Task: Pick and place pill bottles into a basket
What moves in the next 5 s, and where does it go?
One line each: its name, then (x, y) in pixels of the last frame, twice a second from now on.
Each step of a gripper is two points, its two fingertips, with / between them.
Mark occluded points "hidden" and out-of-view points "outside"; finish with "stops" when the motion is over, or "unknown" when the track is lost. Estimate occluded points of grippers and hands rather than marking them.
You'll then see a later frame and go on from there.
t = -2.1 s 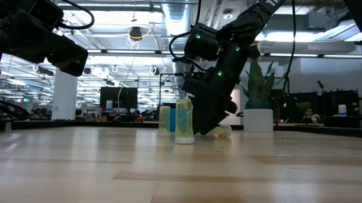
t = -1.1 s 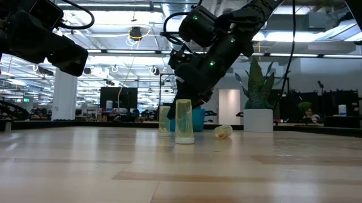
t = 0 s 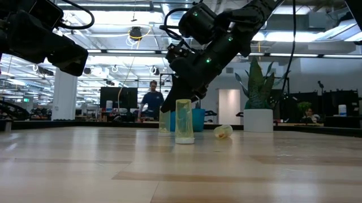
yellow translucent pill bottle: (165, 121) (165, 121) (165, 121) (164, 105) (164, 93) (172, 98) (176, 103) (176, 105) hidden hidden hidden
robot's right gripper: (163, 110)/(167, 111) (163, 110)/(165, 110) (163, 110)/(165, 110) (160, 99)/(163, 100) (163, 82)/(165, 83) (175, 86)/(178, 88) (173, 94)/(176, 96) (174, 103)/(177, 104) (176, 103)/(179, 104) stops

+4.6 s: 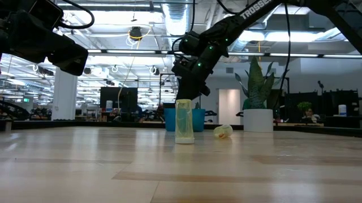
robot's left gripper: (84, 51)/(71, 44) (84, 51)/(71, 44) (84, 52)/(71, 45) (82, 60)/(69, 53) (91, 55)/(81, 46) (99, 37)/(91, 26) (93, 68)/(85, 60) (93, 70)/(84, 62) (86, 75)/(74, 71) (85, 70)/(72, 64) (79, 69)/(65, 63)
robot's right gripper: (176, 103)/(179, 105) (175, 103)/(181, 106) (173, 83)/(179, 86) (209, 76)/(207, 81) (217, 70)/(212, 82) (224, 76)/(219, 87) (212, 84)/(209, 89) (210, 86)/(208, 89) (218, 82)/(212, 86) (229, 110)/(226, 110) (234, 112)/(226, 109)

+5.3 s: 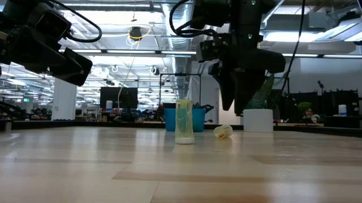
yellow bottle with orange pills: (223, 132) (223, 132) (223, 132) (223, 132) (223, 132) (219, 130) (206, 108) (189, 81) (182, 73) (182, 80) (182, 96)
robot's left gripper: (80, 69)/(65, 63) (80, 68)/(66, 62) (80, 68)/(66, 62) (80, 68)/(66, 61) (80, 68)/(66, 61) (80, 67)/(67, 60) (81, 67)/(67, 60) (82, 63)/(69, 55) (89, 60)/(76, 54) (91, 59)/(78, 54) (92, 60)/(80, 55)
robot's right gripper: (238, 113)/(227, 110) (239, 113)/(222, 109) (234, 116)/(218, 111) (228, 121)/(212, 116) (236, 141)/(218, 135) (231, 138)/(220, 134) (218, 117)/(214, 116) (190, 77)/(187, 75) (184, 79)/(184, 78) (180, 79)/(181, 79) (181, 100)/(182, 100)

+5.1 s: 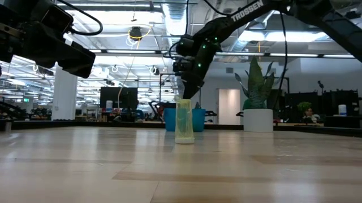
robot's left gripper: (92, 61)/(81, 55) (93, 61)/(81, 55) (93, 61)/(81, 55) (93, 61)/(81, 56) (92, 61)/(81, 55) (92, 61)/(81, 55) (90, 58)/(77, 53) (86, 56)/(72, 51) (91, 52)/(79, 46) (95, 54)/(84, 48) (95, 54)/(84, 49)
robot's right gripper: (183, 103)/(184, 103) (183, 102)/(184, 101) (183, 102)/(184, 101) (183, 102)/(184, 101) (184, 102)/(184, 101) (186, 104)/(187, 102) (198, 68)/(198, 73) (205, 73)/(205, 79) (207, 102)/(213, 105) (208, 125)/(215, 124) (200, 118)/(199, 113)

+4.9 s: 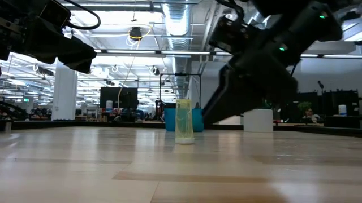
yellow translucent pill bottle: (184, 121) (184, 121) (184, 121) (183, 121) (173, 111) (174, 104) (179, 99) (183, 94) (182, 105) (181, 112) (180, 113)
robot's left gripper: (95, 54)/(84, 49) (95, 54)/(84, 49) (95, 54)/(84, 49) (95, 54)/(84, 49) (95, 54)/(84, 49) (97, 55)/(87, 50) (97, 53)/(87, 49) (102, 46)/(94, 43) (103, 45)/(94, 43) (103, 45)/(94, 43) (99, 22)/(90, 17)
robot's right gripper: (206, 122)/(204, 115) (192, 110)/(191, 108) (182, 107)/(181, 106) (180, 107)/(180, 107) (172, 101)/(173, 101) (159, 77)/(162, 77) (173, 75)/(176, 76) (180, 84)/(181, 85) (179, 95)/(181, 96) (177, 93)/(181, 94) (178, 68)/(182, 73)

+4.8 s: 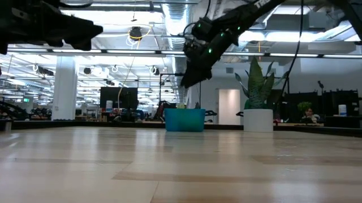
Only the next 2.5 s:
robot's left gripper: (102, 29)/(94, 26) (91, 26)/(83, 20) (89, 36)/(83, 31) stops
robot's right gripper: (181, 86)/(185, 88) (174, 38)/(175, 45) (195, 17)/(193, 26) (228, 39)/(224, 47) (244, 58)/(238, 64) (260, 39)/(252, 48)

